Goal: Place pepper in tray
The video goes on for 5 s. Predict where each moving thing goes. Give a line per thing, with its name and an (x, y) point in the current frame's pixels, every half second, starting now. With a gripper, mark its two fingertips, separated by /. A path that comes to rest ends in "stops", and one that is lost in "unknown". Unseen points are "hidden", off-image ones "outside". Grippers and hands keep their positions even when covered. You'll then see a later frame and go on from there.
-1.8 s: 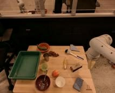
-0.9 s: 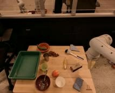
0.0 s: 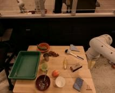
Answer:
robot's right gripper: (89, 68)/(86, 55) (87, 66)/(85, 53) (82, 60)/(81, 47) (76, 56)/(76, 44) (73, 54)/(72, 42) (72, 54)/(72, 42) (64, 51)/(64, 40) (60, 50)/(60, 39) (57, 49)/(57, 39) (55, 49)/(56, 38) (55, 49)/(56, 38)

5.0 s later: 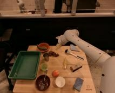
robot's right gripper: (55, 49)/(56, 38) (52, 48)/(53, 38) (49, 48)/(50, 38) (47, 48)/(47, 38) (46, 48)/(46, 39) (45, 47)/(45, 41) (44, 48)/(44, 42) (43, 49)/(43, 43) (43, 50)/(43, 44) stops

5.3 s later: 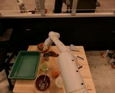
green chili pepper: (42, 48) (42, 48) (42, 48) (42, 48) (41, 47) (41, 46) (40, 45) (37, 44) (35, 45) (32, 47) (30, 51)
robot's right gripper: (43, 51)/(43, 46) (43, 51)/(43, 46) (43, 51)/(43, 46) (43, 49)/(43, 48) (43, 48)/(43, 47) (43, 47)/(43, 46) (42, 45)/(41, 45) (39, 44)/(39, 44) (37, 45)/(37, 44) (34, 46)/(34, 46) (32, 50)/(32, 49)

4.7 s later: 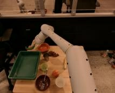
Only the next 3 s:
green chili pepper: (31, 48) (29, 52) (29, 55) (29, 56) (29, 56) (27, 58) (24, 60)
robot's right gripper: (33, 47)/(33, 47) (32, 51)/(31, 51) (32, 54)/(31, 53) (33, 55)/(32, 55) (32, 55)/(32, 55) (29, 56)/(29, 56) (27, 59)/(26, 58)

